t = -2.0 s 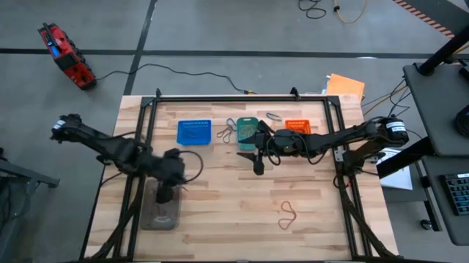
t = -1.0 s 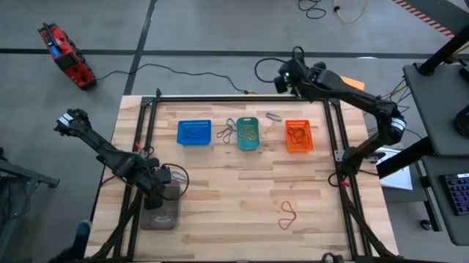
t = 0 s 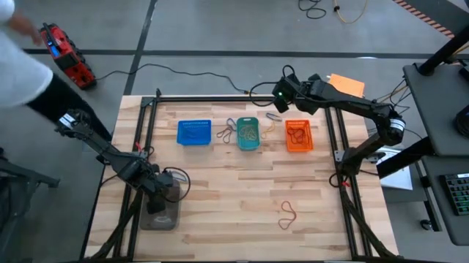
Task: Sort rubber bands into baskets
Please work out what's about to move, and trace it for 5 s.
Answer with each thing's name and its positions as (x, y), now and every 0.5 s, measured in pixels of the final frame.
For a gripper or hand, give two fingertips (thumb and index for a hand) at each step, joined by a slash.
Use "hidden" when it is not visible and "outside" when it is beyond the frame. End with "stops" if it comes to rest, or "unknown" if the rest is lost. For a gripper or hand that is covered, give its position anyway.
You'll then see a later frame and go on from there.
red portable power station: (68, 57) (68, 57) (78, 46) (89, 35) (122, 26) (173, 20) (245, 22) (303, 28) (313, 35) stops
black power cable: (174, 72) (174, 72) (174, 73) (174, 74) (172, 75) (171, 75) (182, 75) (201, 70) stops
hand on the right: (34, 40)/(40, 42) (48, 42)/(56, 41) (58, 26)/(65, 24) (68, 10)/(73, 7) outside outside outside (308, 6)/(315, 8) (323, 18)/(328, 20) (315, 19)/(320, 21) (309, 11)/(314, 14)
robot's left gripper: (162, 193)/(163, 198) (162, 191)/(163, 199) (166, 193)/(167, 201) (181, 170)/(181, 179) (186, 165)/(185, 172) (188, 167)/(188, 174) (186, 168)/(186, 175) (188, 166)/(188, 173) (187, 166)/(187, 173) (191, 170)/(191, 177) (190, 173)/(190, 181)
robot's right gripper: (294, 89)/(294, 89) (294, 89)/(294, 89) (294, 89)/(294, 89) (289, 94)/(289, 94) (288, 97)/(288, 97) (289, 98)/(289, 98) (290, 102)/(290, 102) (289, 107)/(289, 107) (287, 109)/(287, 109) (294, 115)/(294, 115) (293, 117)/(293, 117)

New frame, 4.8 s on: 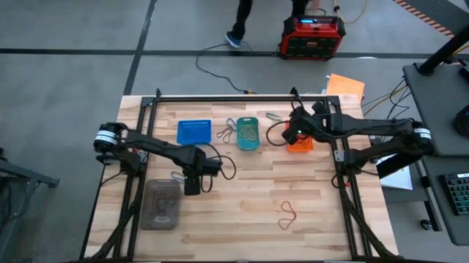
hand on the right: (309, 11)/(314, 14) outside outside (51, 31)/(55, 43) (68, 63)/(75, 69) outside outside outside outside outside outside
robot's left gripper: (193, 173)/(193, 180) (185, 174)/(187, 181) (185, 175)/(186, 182) (185, 177)/(185, 181) (190, 176)/(190, 176) (203, 155)/(203, 155) (195, 128)/(195, 128) (194, 127)/(194, 127) (194, 135)/(194, 135) (194, 130)/(195, 132) (193, 128)/(195, 134)
robot's right gripper: (294, 117)/(294, 117) (294, 116)/(294, 116) (293, 116)/(293, 116) (293, 116)/(293, 116) (293, 116)/(293, 116) (291, 115)/(291, 115) (277, 115)/(277, 115) (261, 106)/(261, 106) (256, 88)/(256, 88) (257, 96)/(257, 96) (257, 102)/(257, 102)

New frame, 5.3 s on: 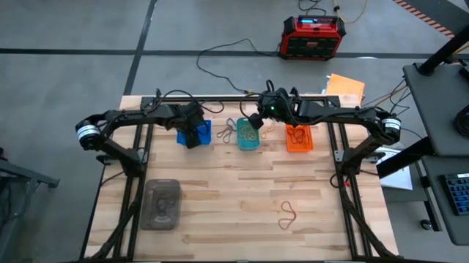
yellow rubber band: (268, 130) (268, 130) hidden hidden (268, 130) (268, 130) (268, 130) (268, 130) (266, 128) (262, 123) (257, 121)
robot's left gripper: (193, 127)/(195, 134) (197, 120)/(201, 127) (209, 127)/(212, 136) stops
robot's right gripper: (256, 104)/(256, 104) (258, 107)/(258, 107) (263, 115)/(263, 114) (271, 121)/(271, 121) (272, 124)/(272, 123) (269, 130)/(270, 124) (267, 133)/(267, 126) (267, 132)/(268, 129) (267, 128)/(267, 128) (266, 114)/(266, 114) (254, 116)/(254, 116)

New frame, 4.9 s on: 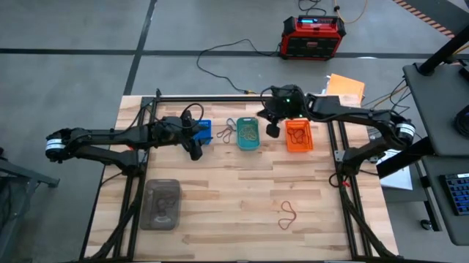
yellow rubber band: (258, 121) (255, 124) (251, 128) (248, 131) stops
robot's right gripper: (257, 114)/(257, 114) (248, 124)/(248, 124) (248, 126)/(248, 126) (248, 125)/(249, 125) (248, 127)/(249, 123) (262, 114)/(265, 111) (272, 111)/(277, 108) (271, 116)/(275, 111) (269, 118)/(273, 113) stops

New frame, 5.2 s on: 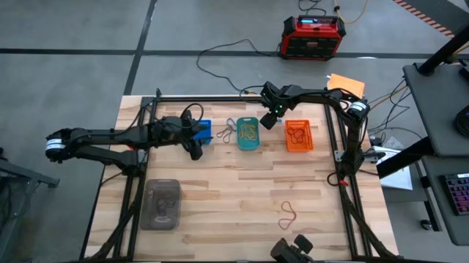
blue rubber band: (274, 117) (274, 117) (275, 117) hidden (249, 113) (240, 128) (230, 143) (230, 143) (230, 144) (226, 142) hidden
robot's left gripper: (210, 128)/(213, 137) (210, 128)/(213, 137) (210, 128)/(213, 137) (210, 128)/(213, 137) (214, 134)/(215, 143) (219, 141)/(219, 150) (227, 139)/(227, 148) (227, 142)/(227, 146) (227, 144)/(227, 144) (224, 143)/(224, 143) (210, 137)/(210, 137)
robot's right gripper: (269, 120)/(273, 115) (270, 122)/(274, 117) (271, 121)/(273, 119) (270, 115)/(270, 115) (257, 110)/(257, 110) (234, 141)/(234, 141) (230, 145)/(230, 145) (229, 145)/(229, 145) (229, 146)/(230, 143) (233, 146)/(234, 137) (235, 144)/(236, 135)

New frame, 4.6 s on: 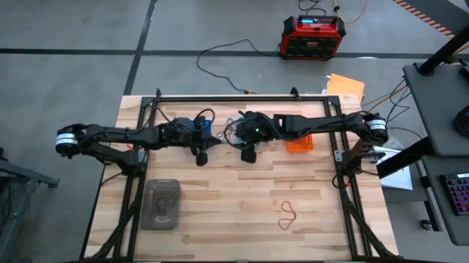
blue rubber band: (225, 142) hidden (196, 128) (196, 129) hidden hidden (198, 135) stops
robot's left gripper: (222, 142)/(222, 142) (207, 134)/(207, 134) (193, 128)/(194, 128) (191, 126)/(194, 130) (190, 125)/(195, 131) (201, 126)/(206, 133) (206, 145)/(209, 154) (208, 164)/(209, 174) (208, 168)/(209, 179) stops
robot's right gripper: (234, 145)/(234, 136) (235, 144)/(236, 135) (236, 145)/(237, 137) (235, 145)/(236, 136) (235, 146)/(237, 138) (228, 134)/(231, 125) (231, 136)/(234, 130) (230, 147)/(232, 142) (230, 135)/(231, 133) (226, 127)/(226, 126) (228, 135)/(228, 134)

